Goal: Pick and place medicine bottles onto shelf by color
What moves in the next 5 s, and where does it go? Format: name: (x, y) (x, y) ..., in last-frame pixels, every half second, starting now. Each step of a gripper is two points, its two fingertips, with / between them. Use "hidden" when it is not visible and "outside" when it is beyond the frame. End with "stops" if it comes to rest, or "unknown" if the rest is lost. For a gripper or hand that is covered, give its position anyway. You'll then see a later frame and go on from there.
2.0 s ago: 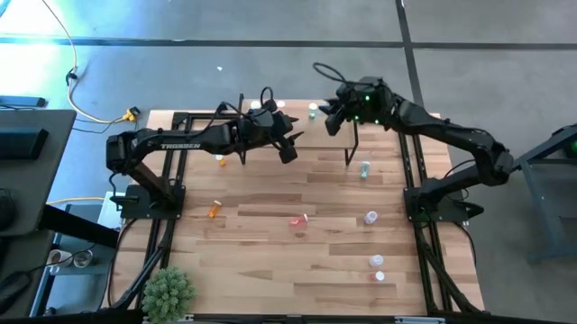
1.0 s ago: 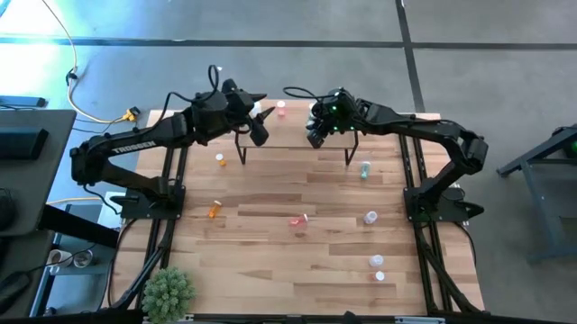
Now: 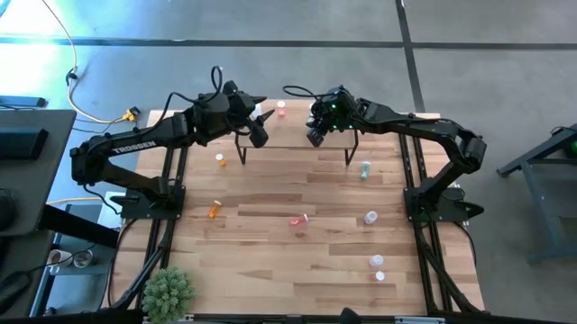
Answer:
robot's left gripper: (267, 98)/(274, 109) (267, 98)/(274, 110) (267, 98)/(274, 110) (267, 98)/(274, 110) (264, 103)/(271, 114) (235, 113)/(243, 123) (205, 135)/(214, 142) (210, 165)/(217, 172) (212, 171)/(220, 177) (214, 170)/(222, 175) (218, 167)/(226, 172)
robot's right gripper: (307, 123)/(310, 119) (307, 124)/(310, 120) (306, 125)/(311, 118) (304, 121)/(310, 114) (304, 114)/(309, 107) (305, 110)/(310, 103) (304, 106)/(310, 99) (307, 111)/(312, 103) (306, 112)/(312, 105) (304, 109)/(309, 102) (301, 104)/(307, 97)

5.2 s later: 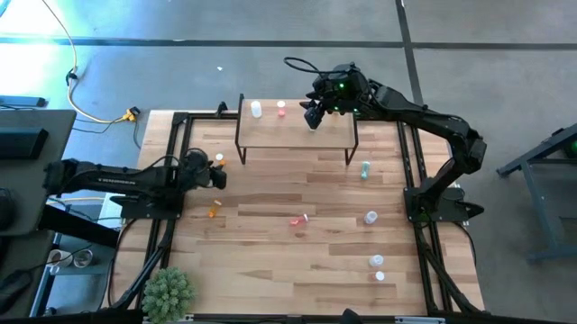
orange bottle with white cap: (221, 160) (221, 160) (221, 160) hidden hidden hidden hidden (223, 150) (223, 134) (230, 131) (245, 154)
robot's left gripper: (214, 162)/(223, 166) (215, 160)/(224, 163) (217, 158)/(225, 161) (218, 160)/(227, 163) (221, 160)/(226, 162) (222, 161)/(227, 163) (225, 160)/(229, 162) (228, 149)/(232, 151) (220, 130)/(225, 133) (235, 122)/(239, 126) (253, 156)/(255, 162)
robot's right gripper: (300, 103)/(306, 96) (300, 103)/(306, 96) (300, 103)/(306, 96) (300, 103)/(306, 96) (300, 103)/(306, 96) (300, 103)/(306, 96) (300, 104)/(305, 97) (300, 104)/(305, 97) (302, 109)/(308, 102) (294, 132)/(298, 123) (287, 161)/(288, 151)

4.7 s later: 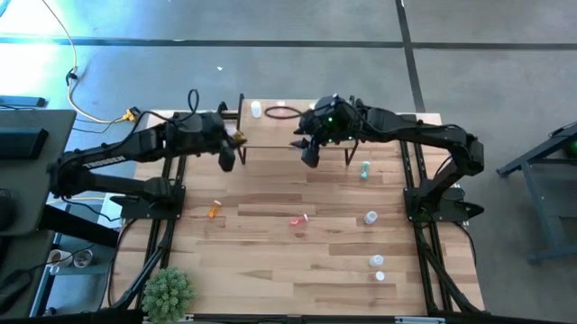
orange bottle with white cap: (235, 135) (252, 167) (250, 183) (249, 198) (249, 205) (250, 204) (253, 202) (253, 202) (258, 195) (275, 170) (304, 132)
robot's left gripper: (244, 135)/(247, 139) (258, 170)/(259, 175) (257, 197)/(257, 202) (253, 207)/(253, 213) (253, 208)/(252, 214) (254, 208)/(253, 214) (259, 203)/(259, 209) (259, 203)/(258, 209) (259, 196)/(258, 208) (258, 182)/(258, 195) (259, 163)/(261, 176)
robot's right gripper: (291, 143)/(294, 133) (282, 166)/(282, 156) (267, 178)/(267, 168) (263, 206)/(263, 195) (254, 206)/(254, 195) (250, 205)/(251, 194) (249, 204)/(250, 194) (250, 203)/(250, 197) (253, 202)/(253, 195) (267, 173)/(269, 167) (291, 132)/(294, 126)

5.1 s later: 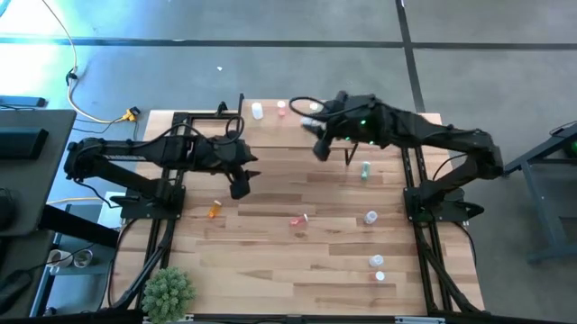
orange bottle with white cap: (310, 124) (323, 123) (335, 122) stops
robot's left gripper: (258, 161)/(261, 173) (256, 149)/(260, 160) (254, 142)/(259, 153) (258, 134)/(263, 145) (258, 134)/(263, 145) (258, 134)/(263, 145) (258, 134)/(263, 145) (254, 138)/(259, 149) (247, 154)/(250, 165) (242, 173)/(244, 185) (243, 182)/(243, 194)
robot's right gripper: (301, 125)/(304, 118) (321, 119)/(325, 115) (329, 122)/(333, 118) (331, 121)/(335, 117) (333, 122)/(337, 118) (333, 122)/(339, 117) (332, 118)/(338, 113) (332, 117)/(338, 112) (322, 140)/(328, 135) (328, 183)/(334, 179) (354, 209)/(361, 206)

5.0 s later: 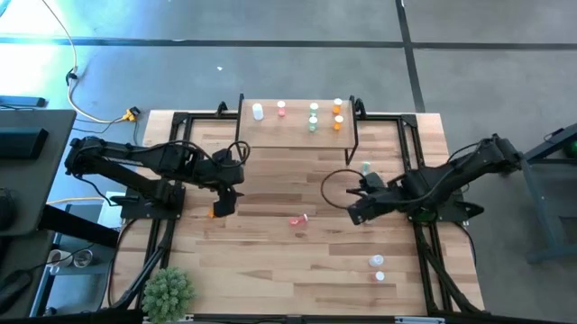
white medicine bottle: hidden hidden (371, 218) (371, 218) (371, 218) (371, 217) (371, 216) (364, 218) (345, 213) (327, 198) (308, 186)
robot's left gripper: (243, 182)/(243, 194) (242, 182)/(243, 195) (243, 182)/(244, 195) (249, 181)/(250, 194) (249, 181)/(250, 193) (248, 181)/(251, 193) (248, 181)/(251, 193) (250, 180)/(253, 191) (264, 185)/(264, 198) (274, 186)/(272, 199) (275, 178)/(273, 192)
robot's right gripper: (354, 209)/(361, 206) (368, 211)/(375, 206) (382, 216)/(392, 207) (378, 232)/(385, 223) (373, 228)/(379, 219) (368, 224)/(374, 215) (366, 220)/(370, 214) (361, 225)/(364, 221) (336, 220)/(338, 216) (322, 202)/(325, 197) (299, 190)/(303, 185)

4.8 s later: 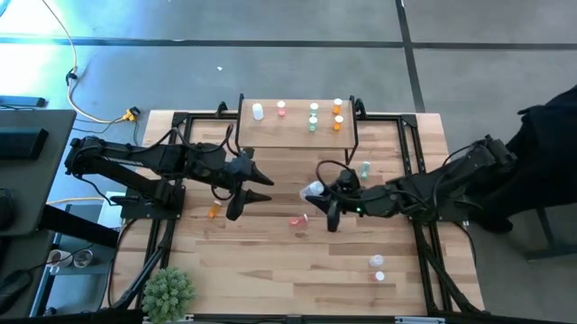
white medicine bottle: (312, 191) (302, 178) (296, 166) (294, 160) (292, 159) (280, 151) (261, 136) (242, 122) (241, 123) (244, 122) (246, 116)
robot's left gripper: (274, 185)/(272, 198) (279, 170)/(280, 184) (289, 163)/(291, 176) (289, 154)/(292, 167) (290, 156)/(293, 167) (290, 157)/(293, 167) (278, 140)/(283, 149) (239, 119)/(248, 125) (235, 127)/(243, 131) (250, 123)/(257, 129) (245, 113)/(251, 121)
robot's right gripper: (307, 196)/(310, 190) (291, 184)/(295, 180) (289, 170)/(294, 166) (286, 165)/(289, 162) (285, 166)/(289, 162) (285, 168)/(289, 162) (290, 166)/(297, 155) (290, 153)/(296, 141) (290, 129)/(293, 115) (271, 112)/(276, 98) (249, 112)/(254, 98)

